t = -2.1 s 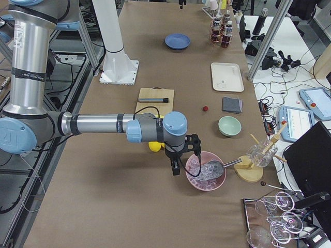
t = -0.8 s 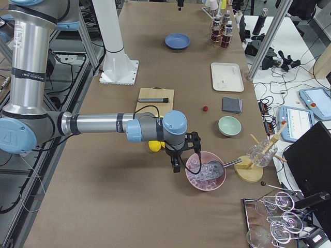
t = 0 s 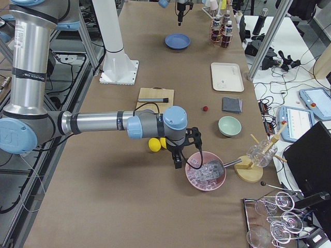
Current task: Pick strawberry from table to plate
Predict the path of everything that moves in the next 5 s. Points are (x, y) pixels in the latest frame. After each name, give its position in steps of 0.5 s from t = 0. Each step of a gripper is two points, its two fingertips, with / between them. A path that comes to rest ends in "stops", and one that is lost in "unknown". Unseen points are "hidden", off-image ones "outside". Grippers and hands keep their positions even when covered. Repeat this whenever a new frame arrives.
blue plate: (177, 41) (177, 41) (177, 41) (177, 42) (177, 43) (178, 45) (182, 52) (177, 61) (174, 66) (172, 69) (171, 70)
right gripper (near arm): (178, 168)/(178, 165) (178, 168)/(177, 165) (177, 168)/(177, 164) (180, 162)/(180, 159) (183, 157)/(183, 154) (189, 144)/(189, 141) (199, 119)/(201, 117) (206, 114)/(208, 112) (208, 112)/(211, 110) (208, 110)/(210, 108) (207, 107)/(209, 105)
left gripper (far arm): (179, 26)/(179, 24) (178, 31)/(178, 30) (177, 36)/(177, 35) (177, 36)/(177, 35) (177, 36)/(177, 35) (178, 38)/(178, 36) (180, 44)/(180, 42) (175, 53)/(175, 51) (171, 57)/(172, 55) (170, 60)/(171, 58) (170, 61)/(170, 59)

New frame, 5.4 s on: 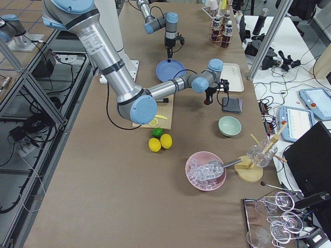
red strawberry: (206, 102) (201, 85) (188, 79) (175, 75) (168, 72) hidden hidden hidden hidden (168, 72) (168, 72)
right gripper (near arm): (206, 104)/(208, 102) (200, 87)/(203, 85) (188, 81)/(190, 79) (175, 76)/(177, 74) (172, 76)/(174, 74) (184, 82)/(186, 79) (196, 87)/(198, 85) (203, 101)/(205, 99) (202, 130)/(203, 128) (202, 159)/(202, 156) (199, 173)/(198, 169)
left gripper (far arm): (169, 63)/(170, 60) (171, 62)/(172, 60) (175, 58)/(176, 56) (179, 54)/(180, 52) (183, 49)/(183, 47) (185, 43)/(185, 41) (187, 38)/(187, 36) (188, 35)/(188, 33) outside outside outside

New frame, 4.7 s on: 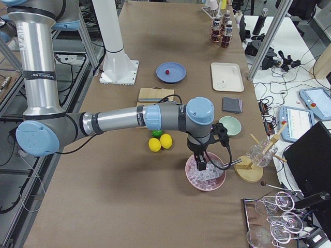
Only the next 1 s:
right gripper (near arm): (202, 171)/(201, 167) (197, 174)/(197, 171) (193, 178)/(192, 175)

